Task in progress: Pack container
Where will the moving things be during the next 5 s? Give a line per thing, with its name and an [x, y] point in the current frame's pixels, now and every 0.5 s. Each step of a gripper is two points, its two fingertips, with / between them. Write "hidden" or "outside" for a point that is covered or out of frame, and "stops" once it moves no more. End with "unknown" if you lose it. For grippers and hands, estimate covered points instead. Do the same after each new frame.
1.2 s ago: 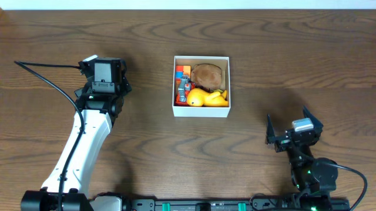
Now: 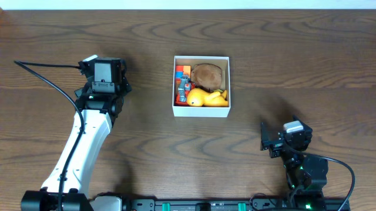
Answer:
robot's left gripper: [86, 92]/[114, 80] [86, 92]/[114, 80] [74, 86]/[104, 70] [46, 141]/[80, 120] [67, 142]/[95, 124] [81, 134]/[107, 118] [82, 132]/[110, 119] stops

